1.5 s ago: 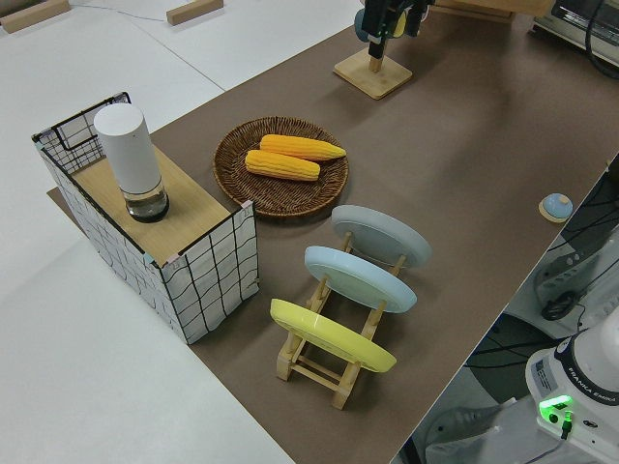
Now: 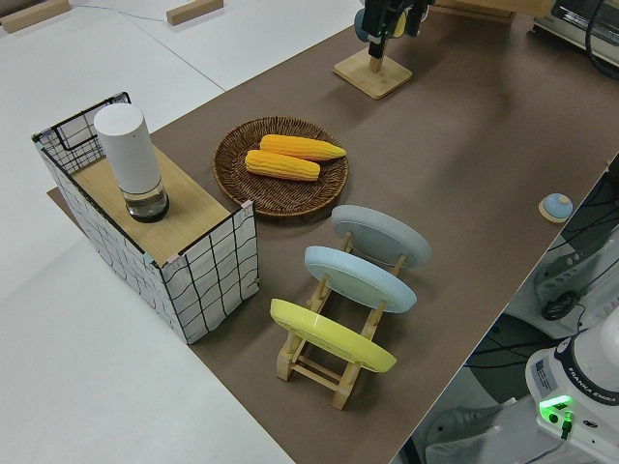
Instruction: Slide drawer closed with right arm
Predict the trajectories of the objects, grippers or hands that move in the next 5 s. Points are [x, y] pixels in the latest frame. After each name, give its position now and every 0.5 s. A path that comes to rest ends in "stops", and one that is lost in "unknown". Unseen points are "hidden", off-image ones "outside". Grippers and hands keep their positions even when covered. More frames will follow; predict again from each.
wooden drawer: [498, 4] [498, 4] [498, 4] [498, 4] [498, 4] [498, 4] [498, 4] [497, 4] [494, 4] [486, 3] [478, 3]

